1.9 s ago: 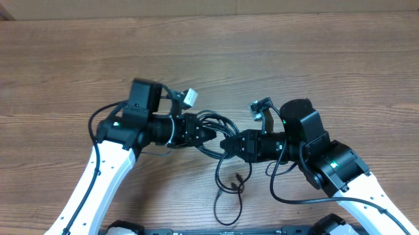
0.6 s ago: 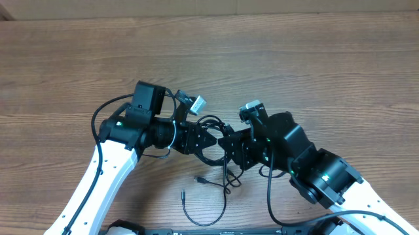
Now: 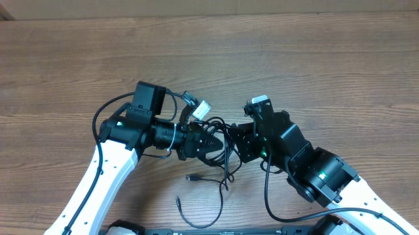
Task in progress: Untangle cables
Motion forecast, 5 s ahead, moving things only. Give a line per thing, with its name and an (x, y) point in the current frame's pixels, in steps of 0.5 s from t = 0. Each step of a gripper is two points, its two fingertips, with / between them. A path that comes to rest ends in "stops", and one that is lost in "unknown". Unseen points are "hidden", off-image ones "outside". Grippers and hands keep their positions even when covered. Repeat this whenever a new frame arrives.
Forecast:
black cable: (215, 168) (219, 160) (216, 152) (207, 144) (205, 141) (205, 141) (211, 144) (226, 128) (208, 126) (190, 126) (206, 117)
black cable: (217, 148) (220, 143) (213, 136) (201, 129) (197, 126) (198, 127) (205, 132) (223, 127) (210, 129) (200, 136) (217, 126)
robot's left gripper: (222, 146)/(222, 146) (221, 142)/(221, 143) (200, 125)/(200, 125) (195, 122)/(195, 122) (195, 122)/(195, 122) (196, 123)/(196, 123) (210, 133)/(210, 133) (194, 123)/(195, 124) (171, 124)/(172, 124) (155, 135)/(179, 118) (197, 105)/(223, 109)
robot's right gripper: (234, 131)/(240, 128) (252, 139)/(254, 139) (268, 149)/(272, 151) (279, 149)/(300, 159) (244, 133)/(262, 137) (210, 133)/(227, 137) (222, 136)/(222, 136) (256, 117)/(256, 117) (311, 138)/(311, 138) (297, 136)/(312, 146) (290, 144)/(306, 156)

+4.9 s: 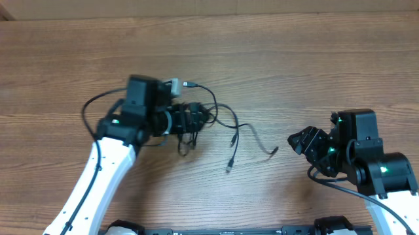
black cable: (204, 119) (211, 111) (213, 108) (213, 108) (213, 108) (213, 108) (216, 107) (205, 116) (200, 121) (201, 124) (205, 127)
black cable: (215, 128) (225, 120) (228, 117) (228, 117) (228, 117) (228, 117) (229, 117) (219, 122) (215, 124) (215, 126) (218, 127)
robot's left gripper: (184, 119)/(211, 116) (193, 99)/(221, 102) (170, 138)/(201, 136) (167, 126)/(193, 127) (183, 110)/(199, 109) (206, 98)/(206, 98) (206, 98)/(206, 98) (181, 102)/(181, 102) (180, 113)/(180, 113) (183, 117)/(184, 117) (192, 121)/(192, 121)
robot's right gripper: (291, 143)/(308, 156) (288, 149)/(304, 161) (289, 150)/(303, 161) (292, 146)/(318, 163) (297, 145)/(324, 163) stops

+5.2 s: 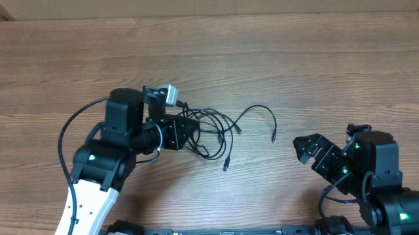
black cable: (207, 129) (209, 129) (210, 129) (211, 129) (212, 130) (213, 131) (213, 126) (219, 114) (218, 110) (216, 94) (240, 104)
black cable: (220, 128) (221, 128) (222, 129) (222, 129) (222, 130) (223, 130) (226, 126) (233, 121) (231, 124) (229, 122) (221, 154)
robot's left gripper: (197, 124)/(197, 124) (206, 118)/(206, 118) (207, 123)/(207, 123) (209, 127)/(209, 127) (216, 131)/(216, 131) (228, 126)/(228, 126) (218, 93)/(218, 93) (218, 88)/(218, 88) (217, 91)/(217, 92) (207, 92)/(205, 106) (236, 91)/(231, 108)
robot's right gripper: (297, 145)/(324, 163) (297, 145)/(325, 163) (297, 145)/(325, 163) (297, 138)/(324, 154) (287, 138)/(312, 153) (278, 150)/(301, 165) (268, 152)/(290, 159) (231, 152)/(253, 130) (210, 108)/(234, 92) (236, 88)/(236, 88) (262, 94)/(262, 94)

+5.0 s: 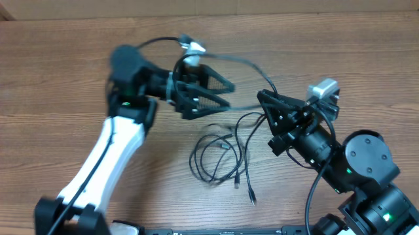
black cable: (240, 104) (278, 112) hidden (415, 142) hidden hidden hidden hidden hidden hidden hidden
robot's left gripper: (236, 91)/(231, 108) (259, 116)/(258, 119) (259, 117)/(257, 119) (259, 117)/(257, 119) (259, 117)/(257, 119) (259, 117)/(257, 119) (259, 117)/(257, 119) (259, 117)/(257, 119) (259, 117)/(257, 119) (259, 111)/(257, 116) (164, 55)/(164, 64)
robot's right gripper: (262, 94)/(262, 94) (310, 74)/(310, 74) outside outside outside outside outside outside (357, 49)/(392, 56) (334, 95)/(364, 109) (327, 124)/(359, 137)

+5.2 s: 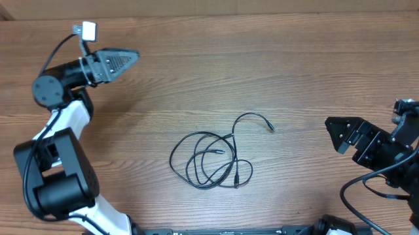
robot's left gripper: (139, 54)/(138, 57) (133, 53)/(140, 79) (142, 8)/outside (152, 64)/(186, 62) (124, 113)/(162, 110) (122, 133)/(159, 128) (124, 132)/(160, 126) (128, 132)/(164, 126) (140, 135)/(173, 130) (153, 142)/(184, 137) (156, 145)/(186, 136)
robot's right gripper: (326, 127)/(358, 139) (325, 130)/(357, 143) (325, 130)/(357, 142) (326, 128)/(359, 138) (322, 136)/(355, 147) (318, 149)/(351, 161) (318, 150)/(351, 161) (318, 150)/(351, 161) (319, 148)/(352, 160) (325, 133)/(359, 142) (322, 135)/(352, 150)

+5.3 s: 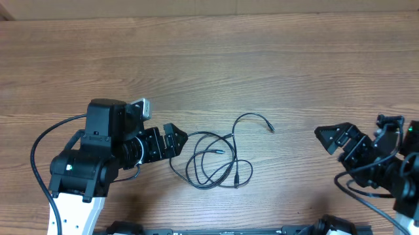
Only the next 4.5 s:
black cable: (215, 159) (215, 159) (215, 159) (215, 159) (215, 159) (215, 159) (217, 156) (223, 143) (221, 130) (219, 116)
robot's left gripper: (157, 145)/(186, 136) (155, 144)/(185, 135) (164, 145)/(192, 137) (185, 151)/(214, 150) (199, 166)/(227, 164) (208, 160)/(231, 169) (215, 169)/(216, 169) (234, 114)/(234, 114) (234, 89)/(234, 89) (226, 46)/(226, 46)
robot's right gripper: (315, 136)/(338, 158) (308, 131)/(323, 159) (305, 135)/(320, 166) (309, 146)/(327, 175) (314, 154)/(334, 185) (314, 156)/(335, 186) (314, 157)/(335, 187) (311, 159)/(336, 186) (286, 166)/(305, 168) (289, 151)/(307, 132)

